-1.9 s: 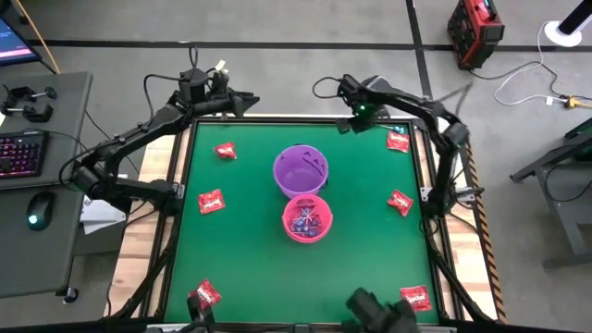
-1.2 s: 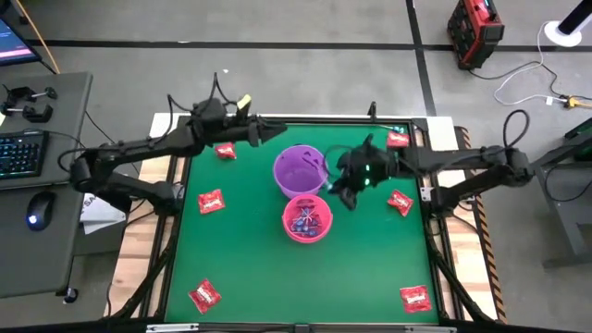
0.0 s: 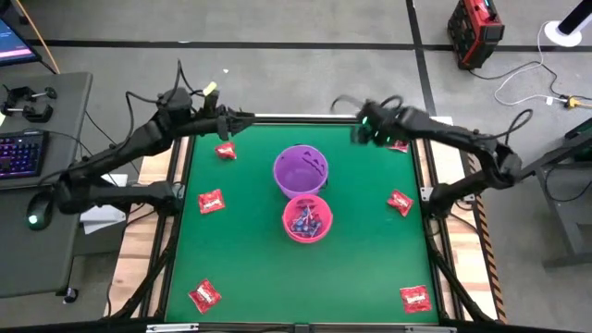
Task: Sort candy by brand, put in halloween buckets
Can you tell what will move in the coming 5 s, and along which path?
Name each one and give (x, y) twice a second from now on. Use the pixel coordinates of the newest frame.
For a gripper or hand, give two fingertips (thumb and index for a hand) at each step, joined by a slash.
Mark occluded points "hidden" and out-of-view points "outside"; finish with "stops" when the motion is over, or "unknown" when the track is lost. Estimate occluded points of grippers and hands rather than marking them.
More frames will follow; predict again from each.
red candy packet: (398, 142) (398, 142) (398, 140) (395, 142) (392, 145) (389, 147) (389, 147) (389, 147) (389, 147) (392, 150) (395, 154)
hand on the right: outside (410, 300)/(377, 320) (407, 288)/(376, 292) (406, 291)/(377, 302) (406, 294)/(378, 313) (405, 297)/(379, 323) (403, 297)/(377, 319) (401, 297)/(376, 315) (391, 303)/(378, 313) (390, 310)/(376, 314) outside
robot's left gripper: (254, 116)/(256, 119) (249, 112)/(252, 116) (247, 117)/(251, 119) (247, 117)/(251, 119) (245, 123)/(251, 125) (246, 124)/(251, 126) stops
robot's right gripper: (361, 139)/(375, 140) (388, 113)/(395, 124) (395, 121)/(398, 132) (397, 126)/(399, 131) (390, 136)/(390, 136) (397, 124)/(398, 125) (395, 126)/(400, 133) (397, 128)/(401, 133) (396, 134)/(401, 139) (394, 137)/(396, 138) (400, 127)/(400, 127)

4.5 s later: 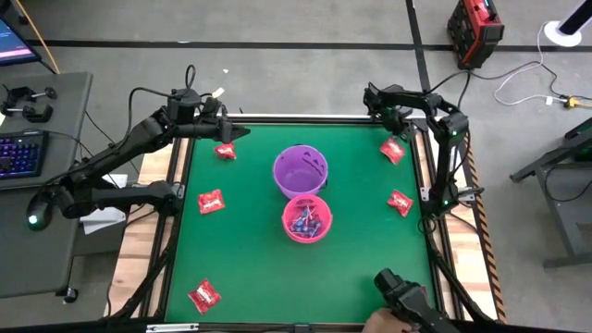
red candy packet: (211, 201) (211, 201) (211, 201) (211, 201) (211, 201) (211, 201) (211, 201) (210, 202) (208, 203) (228, 194) (260, 190)
red candy packet: (392, 150) (395, 154) (398, 158) stops
robot's left gripper: (244, 129)/(249, 131) (243, 127)/(249, 129) (239, 123)/(244, 127) (238, 128)/(241, 133) (246, 167)/(244, 172) (240, 193)/(241, 201) (197, 199)/(204, 210) (206, 194)/(213, 204) (209, 199)/(215, 209) (233, 193)/(233, 194) (288, 171)/(288, 171)
robot's right gripper: (394, 137)/(396, 138) (400, 127)/(400, 127) (371, 100)/(371, 100) (306, 184)/(306, 184) (299, 213)/(299, 213) (295, 216)/(299, 203) (299, 183)/(308, 168) (320, 191)/(327, 176) (355, 191)/(365, 176) (372, 201)/(382, 186) (374, 192)/(384, 178)

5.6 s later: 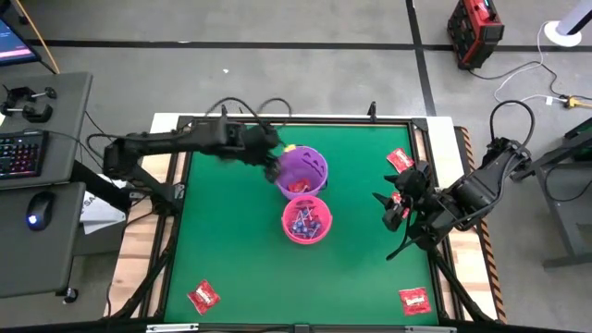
red candy packet: (400, 204) (400, 204) (400, 204) (400, 204) (405, 203) (364, 190) (323, 177) (303, 175) stops
robot's left gripper: (271, 154)/(280, 163) (239, 160)/(248, 168) (247, 144)/(254, 153) (245, 149)/(251, 159) (246, 153)/(250, 163) (246, 151)/(251, 162) (248, 150)/(253, 159) (248, 160)/(252, 169) (214, 232)/(220, 243) (202, 286)/(199, 302) (209, 285)/(209, 289)
robot's right gripper: (374, 194)/(384, 180) (379, 187)/(393, 179) (391, 201)/(404, 195) (394, 202)/(403, 193) (397, 205)/(402, 199) (383, 174)/(383, 174) (312, 154)/(312, 154) (297, 158)/(307, 149) (300, 156)/(309, 141) (307, 161)/(315, 146) (309, 160)/(317, 145)

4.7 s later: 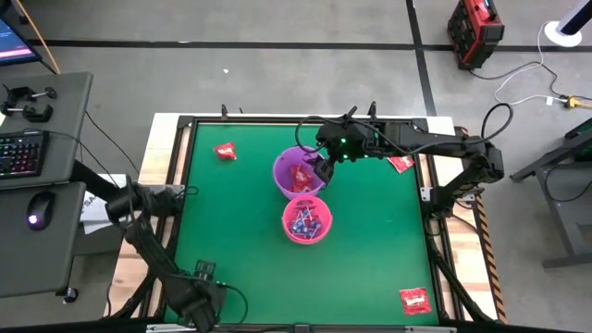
red candy packet: hidden hidden (290, 166) (297, 172) stops
red candy packet: (414, 301) (414, 301) (414, 301) (414, 301) (414, 301) (415, 301) (412, 295) (317, 216) (308, 204) (299, 192) (292, 183)
robot's left gripper: (203, 286)/(199, 301) (223, 260)/(223, 262) (282, 161)/(282, 161) (297, 170)/(298, 175) (295, 161)/(298, 172) (292, 141)/(296, 153) (253, 107)/(258, 121) (237, 124)/(241, 134) (243, 137)/(247, 148) (242, 135)/(249, 145) (218, 145)/(226, 153)
robot's right gripper: (308, 161)/(316, 146) (314, 155)/(323, 140) (332, 184)/(341, 169) (376, 229)/(389, 216) (406, 298)/(420, 288) (406, 309)/(421, 300) (409, 296)/(410, 295) (326, 229)/(326, 229) (301, 166)/(303, 163) (295, 156)/(305, 144) (307, 121)/(317, 109)

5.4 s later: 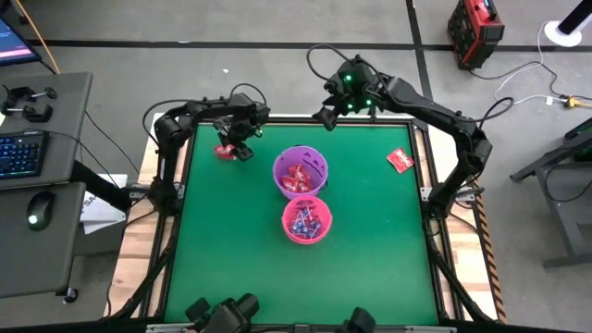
red candy packet: (225, 151) (231, 139) (256, 152) (280, 165) (304, 179) stops
red candy packet: (400, 160) (400, 160) (400, 160) (400, 160) (400, 160) hidden hidden hidden (302, 175) stops
robot's left gripper: (224, 148)/(230, 156) (236, 140)/(236, 140) (284, 143)/(284, 143) (289, 164)/(292, 172) (267, 134)/(272, 146) (248, 116)/(257, 124) (249, 119)/(257, 129) (247, 135)/(250, 144) (235, 148)/(234, 157) (239, 163)/(236, 171) (241, 172)/(240, 177)
robot's right gripper: (312, 117)/(322, 105) (318, 117)/(327, 105) (329, 113)/(339, 104) (333, 140)/(348, 132) (372, 160)/(389, 155) (390, 164)/(403, 157) (394, 159)/(394, 158) (330, 150)/(330, 150) (299, 172)/(303, 169) (298, 165)/(305, 157) (330, 188)/(332, 184)

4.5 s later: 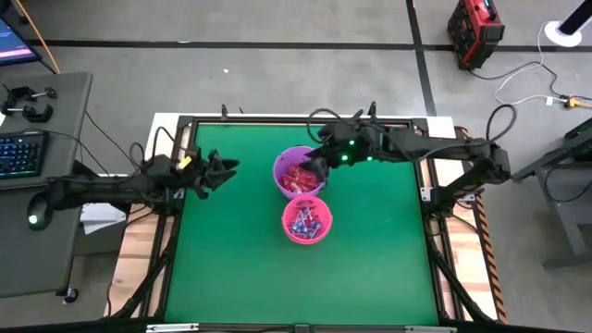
robot's left gripper: (239, 163)/(236, 171) (241, 172)/(240, 177) (241, 175)/(241, 176) (240, 175)/(240, 177) (237, 187)/(236, 189) stops
robot's right gripper: (298, 165)/(305, 157) (330, 188)/(332, 184) (350, 190)/(350, 190) (360, 197)/(360, 197) (358, 202)/(358, 202) (370, 200)/(370, 200) stops

